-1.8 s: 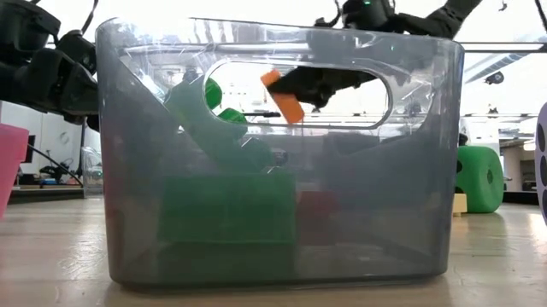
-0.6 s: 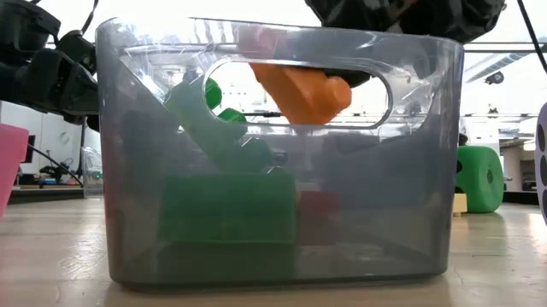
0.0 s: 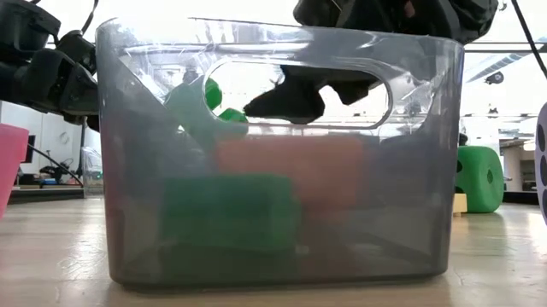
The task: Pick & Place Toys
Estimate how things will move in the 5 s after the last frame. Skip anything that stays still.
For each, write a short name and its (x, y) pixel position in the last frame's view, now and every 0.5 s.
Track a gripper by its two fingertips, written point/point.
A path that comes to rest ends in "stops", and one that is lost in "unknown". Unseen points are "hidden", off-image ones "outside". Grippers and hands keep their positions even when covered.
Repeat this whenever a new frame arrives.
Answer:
pale yellow block: (455, 204) (455, 204) (455, 204) (455, 204) (435, 178) (411, 145) (386, 113) (357, 115) (327, 125) (309, 131) hidden
robot's right gripper: (285, 71)/(248, 111) (276, 6)/(242, 51) (379, 120)/(349, 137) (460, 165)/(420, 170) (478, 217)/(427, 205) (465, 218)/(447, 214) (421, 151)/(407, 152) outside (324, 138)/(307, 145) (322, 149)/(288, 160) (309, 63)/(283, 81)

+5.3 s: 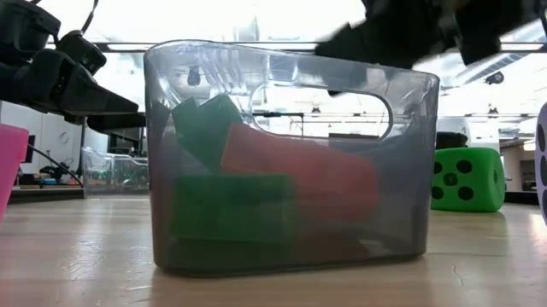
green building block: (235, 209) (235, 209) (235, 209) (235, 209) (235, 209) (235, 209) (235, 209) (238, 209) (245, 209) stops
small teal toy: hidden hidden hidden hidden hidden hidden hidden (303, 121) (306, 128) (300, 119) (291, 126)
robot's right gripper: (316, 57)/(301, 68) (354, 157)/(338, 160) (379, 184)/(349, 186) (370, 227)/(344, 220) (375, 218)/(363, 216) (356, 139)/(344, 143) (301, 76)/(286, 86) (298, 142)/(277, 148) (308, 157)/(278, 163) (298, 123)/(273, 136) (292, 140)/(281, 141)

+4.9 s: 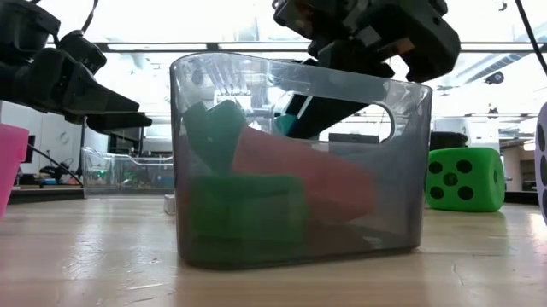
robot's left gripper: (151, 123)/(138, 110) (151, 123)/(138, 110) (151, 121)/(139, 106) (160, 107)/(151, 88) (199, 125)/(206, 115) (238, 169)/(252, 168) (238, 199)/(251, 203) (240, 195)/(247, 198) (243, 161)/(249, 161) (228, 99)/(222, 86) (225, 109)/(212, 96)
robot's right gripper: (293, 140)/(282, 141) (294, 128)/(265, 134) (247, 74)/(231, 87) (281, 39)/(268, 54) (331, 36)/(317, 48) (335, 58)/(322, 67) (333, 58)/(322, 69) (332, 65)/(321, 76) stops

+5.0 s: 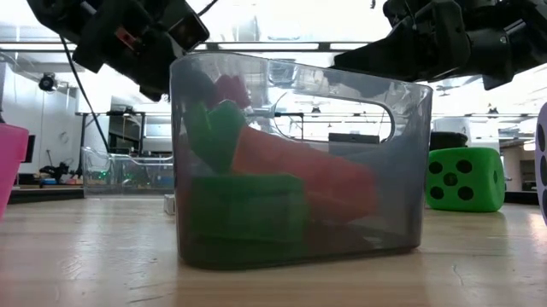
translucent grey bin: (298, 161) (298, 161) (296, 161) (285, 162) (281, 162) (281, 162) (281, 162) (281, 162) (276, 160) stops
orange building block: (303, 175) (303, 175) (302, 174) (296, 175) stops
green building block: (222, 142) (222, 142) (221, 142) (213, 147) (209, 148) (209, 148) (209, 148) (209, 148) (205, 147) stops
green building block: (248, 209) (248, 209) (246, 208) (239, 209) (236, 209) (236, 209) (236, 209) (236, 209) (229, 211) (225, 212) (225, 212)
small pink toy: (229, 94) (240, 96) (236, 119) (194, 150) (178, 162) (178, 162) (178, 162) (178, 162) (170, 166) (165, 168) (165, 168)
robot's left gripper: (225, 109)/(212, 96) (237, 106)/(219, 91) (242, 135)/(207, 112) (256, 84)/(217, 53) (214, 85)/(192, 61) (187, 92)/(168, 70) (187, 93)/(169, 72) (187, 96)/(169, 76) stops
robot's right gripper: (333, 64)/(322, 75) (333, 66)/(322, 77) (334, 70)/(322, 80) (333, 71)/(322, 81) (291, 126)/(295, 129) (292, 156)/(298, 157) (285, 192)/(292, 193) (289, 199)/(294, 199) (298, 195)/(298, 195) (294, 183)/(294, 183) (293, 181)/(292, 180)

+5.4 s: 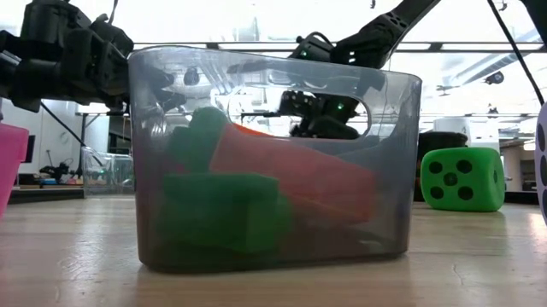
robot's right gripper: (292, 182)/(285, 177) (286, 179)/(280, 174) (280, 204)/(274, 198) (281, 209)/(278, 207) (277, 170)/(274, 169) (256, 96)/(248, 102) (272, 78)/(259, 85) (271, 124)/(252, 132) (271, 105)/(249, 118) (298, 99)/(291, 104) (388, 132)/(384, 132)

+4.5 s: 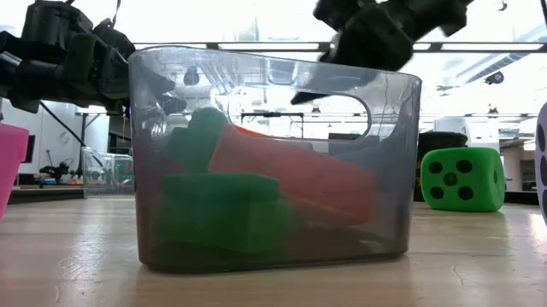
green foam die: (463, 179) (463, 179) (463, 179) (461, 177) (460, 175) (458, 173) (430, 155) (345, 131) (261, 108) (181, 80) (132, 44)
robot's left gripper: (186, 103)/(171, 84) (186, 103)/(171, 84) (186, 103)/(172, 83) (186, 103)/(171, 84) (186, 103)/(171, 84) (186, 103)/(171, 84) (186, 103)/(171, 84) (186, 103)/(171, 84) (180, 77)/(165, 55) (168, 71)/(151, 50) (158, 71)/(142, 51)
robot's right gripper: (298, 99)/(291, 104) (388, 132)/(384, 132) (441, 145)/(436, 141) (461, 163)/(456, 157) (454, 176)/(452, 167) (451, 169)/(450, 166) (421, 136)/(420, 135) (351, 67)/(351, 71) (275, 40)/(275, 44) (203, 59)/(202, 65) (149, 2)/(146, 14)

